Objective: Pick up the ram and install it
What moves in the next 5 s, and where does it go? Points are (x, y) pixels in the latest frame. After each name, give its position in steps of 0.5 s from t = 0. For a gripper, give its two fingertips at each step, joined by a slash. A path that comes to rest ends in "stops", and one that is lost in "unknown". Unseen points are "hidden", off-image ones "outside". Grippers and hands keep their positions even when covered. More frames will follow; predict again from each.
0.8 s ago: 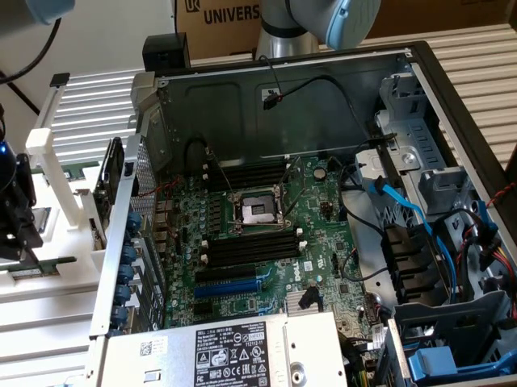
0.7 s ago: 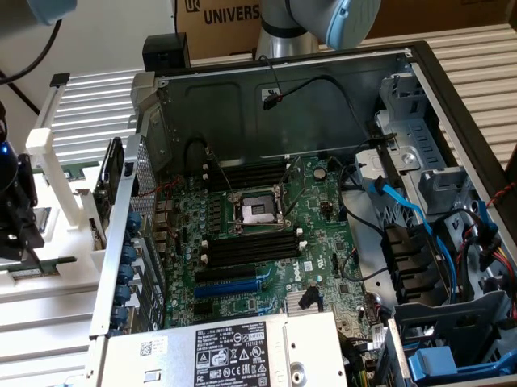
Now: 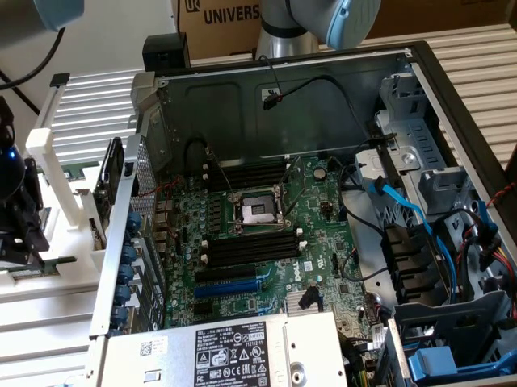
black robot gripper: (42, 269)/(43, 250) (44, 271)/(45, 253) (45, 272)/(47, 255) (46, 272)/(47, 256) (46, 272)/(48, 256) (47, 272)/(48, 257) (47, 272)/(49, 258) (48, 271)/(50, 258) (48, 271)/(50, 258) (47, 269)/(49, 260) (46, 268)/(48, 262)

